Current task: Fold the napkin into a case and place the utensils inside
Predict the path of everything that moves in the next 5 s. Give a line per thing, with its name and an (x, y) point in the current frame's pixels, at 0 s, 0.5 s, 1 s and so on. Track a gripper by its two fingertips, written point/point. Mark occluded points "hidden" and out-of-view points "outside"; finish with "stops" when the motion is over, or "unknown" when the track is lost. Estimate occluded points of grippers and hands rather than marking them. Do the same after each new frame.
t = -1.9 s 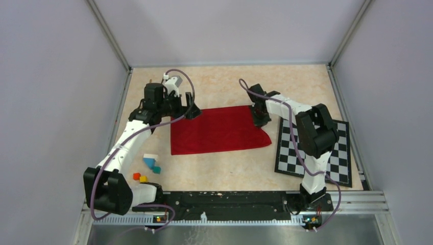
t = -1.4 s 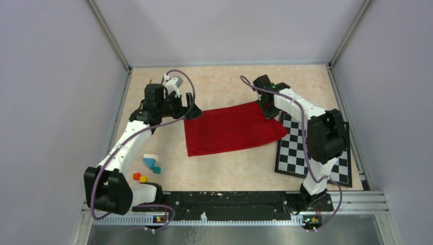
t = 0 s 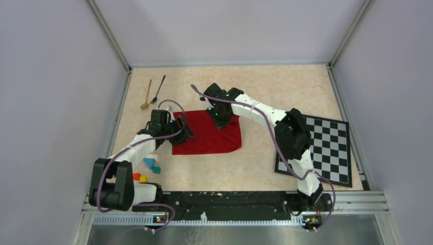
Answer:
red napkin: (206, 133) (220, 131) (236, 130) (239, 128) (230, 130) (222, 132) (219, 132) stops
robot's left gripper: (186, 140)/(195, 134) (190, 135)/(199, 129) (196, 134)/(204, 128) (197, 134)/(202, 131) (199, 137)/(203, 135) (199, 137)/(202, 135) (199, 138)/(201, 136) (197, 138)/(200, 137) stops
robot's right gripper: (218, 130)/(218, 130) (257, 126)/(257, 126) (276, 115)/(276, 115) (277, 111)/(277, 111) (245, 114)/(245, 114) (214, 130)/(214, 130) (204, 128)/(207, 128) (210, 124)/(219, 123) (220, 137)/(227, 141) (220, 137)/(223, 140) (204, 113)/(205, 114)

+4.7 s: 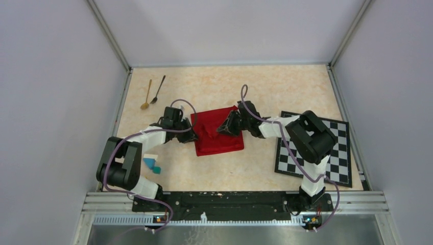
red napkin: (218, 131) (217, 131) (217, 130) (225, 125) (231, 121) (229, 121) stops
robot's left gripper: (197, 139)/(199, 138) (195, 142)/(197, 140) (190, 141)/(196, 138) (190, 131)/(199, 127) (192, 123)/(203, 118) (194, 120)/(206, 116) (197, 144)/(210, 140) (191, 139)/(204, 134) stops
robot's right gripper: (217, 131)/(218, 132) (194, 105)/(199, 108) (224, 133)/(226, 133) (247, 127)/(249, 127) (243, 120)/(249, 120) (244, 121)/(247, 120) (235, 116)/(240, 113) (241, 137)/(247, 141) (242, 144)/(247, 148) (242, 144)/(245, 146) (244, 145)/(244, 145)

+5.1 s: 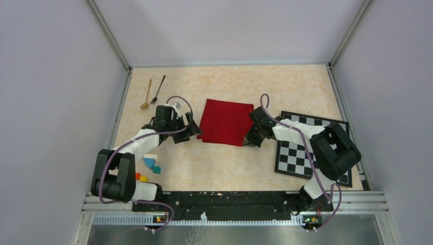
robot's left gripper: (190, 138)/(202, 132) (194, 136)/(202, 131) (197, 134)/(205, 130) (199, 135)/(202, 134) (200, 133)/(200, 132) (205, 133)/(206, 133) (207, 134)/(207, 134) (210, 132)/(210, 132) (211, 138)/(211, 138) (209, 139)/(209, 138) (201, 141)/(210, 138)
robot's right gripper: (244, 144)/(244, 144) (244, 139)/(244, 139) (244, 137)/(244, 137) (244, 137)/(244, 137) (247, 134)/(247, 134) (252, 132)/(252, 132) (253, 127)/(253, 127) (255, 121)/(255, 121) (256, 126)/(256, 126) (255, 128)/(255, 128) (255, 130)/(264, 133)

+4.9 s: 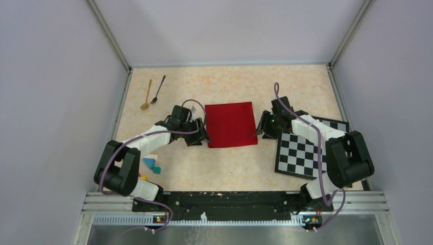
robot's left gripper: (202, 143)/(211, 140) (211, 141)/(216, 138) (209, 145)/(214, 143) (202, 128)/(210, 125) (203, 115)/(208, 112) (205, 110)/(208, 108) (206, 107)/(208, 106) (205, 104)/(205, 104) (200, 102)/(204, 99) (206, 110)/(211, 108) (205, 130)/(210, 128)
robot's right gripper: (255, 133)/(262, 136) (246, 130)/(251, 131) (241, 133)/(247, 135) (227, 120)/(233, 121) (252, 101)/(258, 103) (250, 105)/(252, 106) (250, 106)/(251, 107) (251, 103)/(251, 103) (250, 99)/(252, 100) (242, 109)/(246, 111) (245, 124)/(249, 125)

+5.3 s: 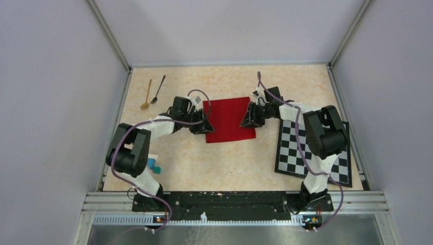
red napkin: (229, 120) (230, 129) (232, 134) stops
robot's left gripper: (209, 132)/(214, 130) (204, 150)/(211, 149) (211, 150)/(216, 148) (210, 157)/(216, 156) (210, 154)/(216, 152) (208, 153)/(215, 152) (207, 156)/(212, 155) stops
robot's right gripper: (241, 126)/(244, 127) (249, 144)/(253, 145) (242, 135)/(247, 136) (255, 147)/(259, 148) (256, 152)/(259, 153) (256, 152)/(258, 153) (252, 149)/(252, 149) (216, 124)/(216, 124) (210, 119)/(210, 119) stops

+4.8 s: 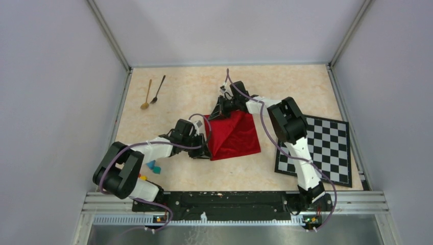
robot's left gripper: (209, 157)/(212, 156) (206, 158)/(209, 157) (207, 158)/(210, 157) (207, 158)/(209, 157) (202, 160)/(210, 157) (204, 144)/(213, 142) (201, 122)/(209, 121) (199, 120)/(206, 119) (198, 119)/(204, 119) (199, 118)/(205, 117) (204, 118)/(209, 117)
robot's right gripper: (208, 120)/(208, 120) (208, 120)/(208, 120) (207, 118)/(207, 118) (207, 120)/(207, 120) (203, 113)/(205, 114) (221, 112)/(223, 114) (234, 127)/(236, 129) (235, 129)/(237, 130) (232, 131)/(235, 132) stops

